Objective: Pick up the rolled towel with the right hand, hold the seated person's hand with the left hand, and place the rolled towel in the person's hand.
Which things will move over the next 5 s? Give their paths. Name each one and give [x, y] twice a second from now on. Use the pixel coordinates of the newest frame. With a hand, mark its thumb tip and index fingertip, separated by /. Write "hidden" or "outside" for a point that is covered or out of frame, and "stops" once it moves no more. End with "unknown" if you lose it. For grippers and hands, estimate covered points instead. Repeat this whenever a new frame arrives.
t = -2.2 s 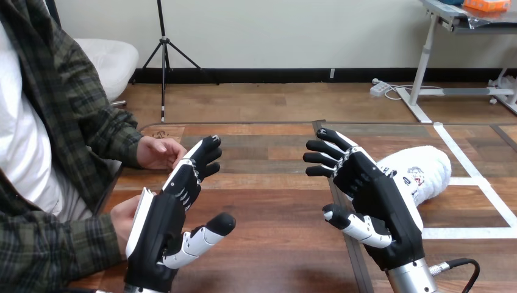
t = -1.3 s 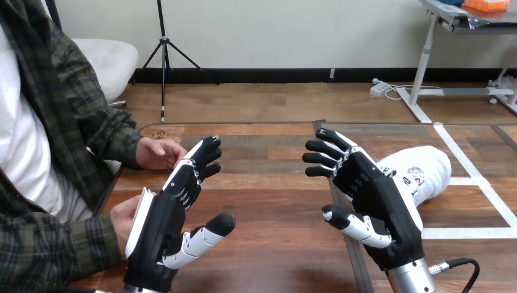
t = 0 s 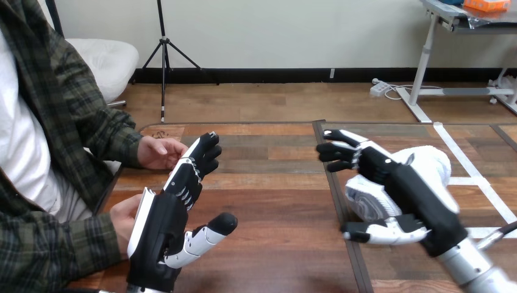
left robot hand: [233, 219]/[213, 134] [233, 218]/[213, 133] [234, 217]/[213, 132] [236, 218]/[214, 133] [238, 221]/[215, 134] [239, 226]/[214, 137] [239, 230]/[213, 140] [236, 236]/[211, 143] [231, 244]/[207, 145] [225, 255]/[204, 150] [227, 266]/[206, 157]
right robot hand: [343, 232]/[325, 134] [361, 232]/[338, 134] [379, 232]/[352, 134] [392, 232]/[360, 134] [402, 231]/[365, 135] [409, 232]/[368, 144] [415, 233]/[372, 152] [416, 233]/[371, 157] [415, 232]/[369, 160] [417, 229]/[373, 159] [419, 224]/[376, 156]
human hand on the right: [165, 152]/[179, 165] [163, 154]/[175, 169] [161, 156]/[172, 174] [160, 157]/[171, 176] [159, 157]/[170, 177] stops

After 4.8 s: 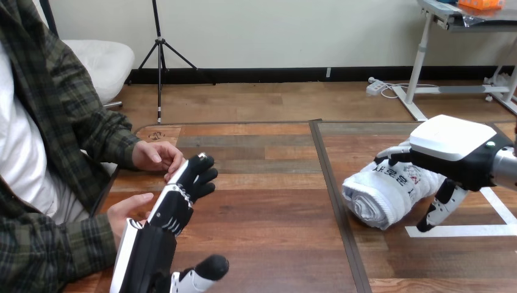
rolled white towel: [396, 186] [396, 186] [396, 186] [396, 186] [396, 186] [395, 186] [392, 186] [391, 188] [391, 190] [390, 195] [388, 204]
left robot hand: [223, 261]/[204, 155] [233, 273]/[211, 159] [235, 274]/[215, 159] [238, 277]/[221, 160] [239, 287]/[224, 164] [226, 292]/[219, 172] [218, 292]/[216, 176] [217, 292]/[218, 176] [211, 292]/[214, 180] [207, 292]/[211, 183] [204, 292]/[206, 181]
right robot hand: [419, 227]/[376, 159] [418, 219]/[376, 150] [423, 212]/[384, 144] [425, 208]/[389, 140] [420, 208]/[385, 141] [401, 219]/[374, 145] [380, 232]/[363, 156] [373, 232]/[359, 154] [368, 230]/[359, 154] [364, 224]/[361, 166] [358, 223]/[360, 177]

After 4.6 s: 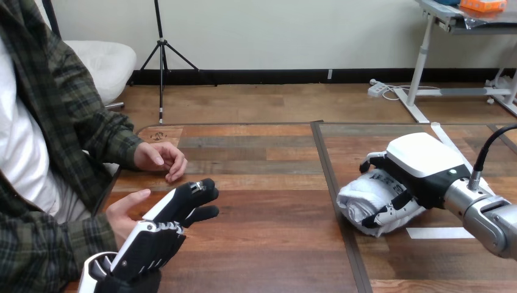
rolled white towel: [389, 197] [387, 206] [381, 210] [368, 205] [356, 198] [347, 185] [346, 168] [349, 149] [350, 142] [353, 144] [356, 154]
left robot hand: [206, 292]/[211, 184] [203, 292]/[205, 180] [204, 292]/[204, 176] [208, 292]/[210, 172] [212, 292]/[214, 169] [212, 292]/[211, 168] [222, 292]/[215, 169] [229, 292]/[221, 173] [224, 292]/[224, 174] [219, 292]/[220, 169] [212, 288]/[190, 164]
right robot hand: [364, 223]/[361, 169] [357, 223]/[360, 179] [347, 219]/[355, 182] [331, 208]/[345, 174] [319, 196]/[336, 165] [316, 176]/[333, 148] [324, 156]/[343, 128] [335, 136]/[354, 106] [340, 128]/[359, 98] [344, 131]/[363, 99] [350, 141]/[369, 111]

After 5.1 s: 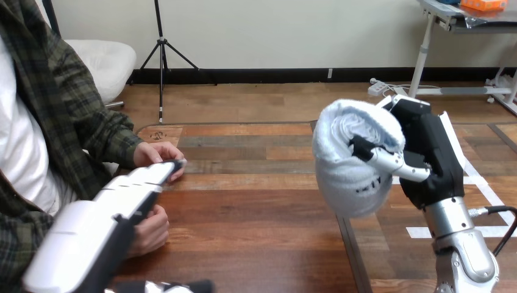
rolled white towel: [356, 157] [355, 155] [354, 153] [355, 152] [359, 153] [363, 153] [372, 149] [388, 145] [404, 144] [419, 145] [434, 145]
left robot hand: [210, 287]/[183, 163] [180, 274]/[159, 161] [151, 261]/[135, 159] [131, 256]/[119, 163] [125, 263]/[117, 174] [119, 269]/[114, 186] [118, 274]/[116, 195] [121, 276]/[120, 199] [124, 273]/[125, 199] [127, 267]/[129, 196] [130, 261]/[133, 192]
right robot hand: [351, 143]/[370, 113] [349, 143]/[368, 111] [346, 143]/[366, 108] [347, 144]/[366, 107] [354, 147]/[371, 107] [360, 150]/[376, 107] [372, 149]/[387, 101] [393, 147]/[402, 94] [419, 150]/[423, 90] [445, 153]/[447, 88] [472, 157]/[471, 86]
human hand on the left: [152, 193]/[158, 206] [153, 193]/[158, 206] [154, 193]/[159, 206] [155, 193]/[160, 206] [155, 194]/[161, 206] [156, 195]/[161, 206] [156, 195]/[162, 206] [156, 196]/[162, 206] [156, 194]/[163, 203] [157, 191]/[166, 198] [158, 188]/[169, 193]

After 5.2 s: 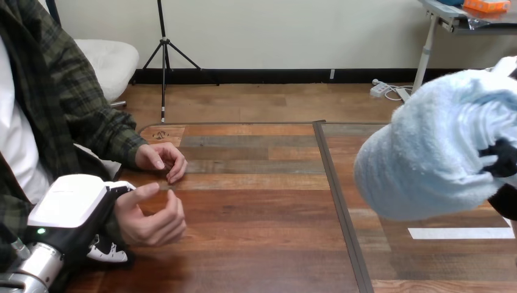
rolled white towel: [440, 146] [439, 147] [428, 150] [415, 154] [400, 157] [377, 157] [353, 154] [327, 153] [306, 150] [299, 143] [294, 138]
left robot hand: [132, 258]/[135, 191] [136, 256]/[136, 194] [143, 249]/[138, 188] [150, 241]/[141, 179] [156, 233]/[145, 171] [162, 225]/[150, 163] [176, 219]/[163, 157] [194, 212]/[180, 152] [211, 206]/[197, 148] [223, 206]/[210, 149] [231, 207]/[218, 152]
right robot hand: [482, 158]/[481, 85] [478, 159]/[477, 85] [460, 161]/[458, 89] [439, 162]/[435, 93] [417, 163]/[412, 97] [393, 161]/[386, 97] [365, 155]/[356, 93] [334, 152]/[331, 95] [307, 149]/[309, 95] [297, 143]/[302, 90] [289, 139]/[297, 88]
human hand on the left: [158, 187]/[170, 191] [170, 190]/[182, 192] [175, 176]/[188, 178] [178, 158]/[192, 161] [181, 143]/[197, 146] [187, 136]/[208, 144] [201, 133]/[227, 152] [227, 126]/[258, 186] [250, 121]/[289, 211] [258, 126]/[318, 199] [262, 130]/[332, 186]

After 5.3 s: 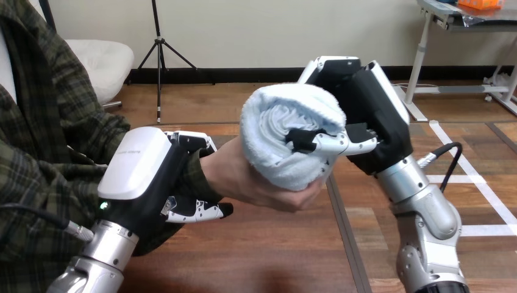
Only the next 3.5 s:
rolled white towel: [292, 138] [282, 139] [280, 140] [278, 143] [276, 147] [271, 149] [255, 134] [254, 123]
left robot hand: [232, 210]/[218, 154] [232, 209]/[216, 153] [232, 208]/[216, 153] [232, 211]/[217, 154] [232, 214]/[220, 156] [233, 217]/[218, 146] [230, 214]/[202, 118] [219, 212]/[181, 105]
right robot hand: [287, 139]/[295, 89] [277, 139]/[285, 90] [275, 140]/[283, 90] [275, 143]/[280, 94] [275, 147]/[277, 99] [274, 151]/[254, 89] [285, 138]/[255, 53] [296, 136]/[266, 49]
human hand on the left: [260, 130]/[326, 177] [252, 130]/[312, 180] [250, 130]/[309, 181] [250, 135]/[307, 185] [249, 141]/[304, 190] [244, 143]/[301, 189] [230, 138]/[296, 165] [232, 130]/[295, 155]

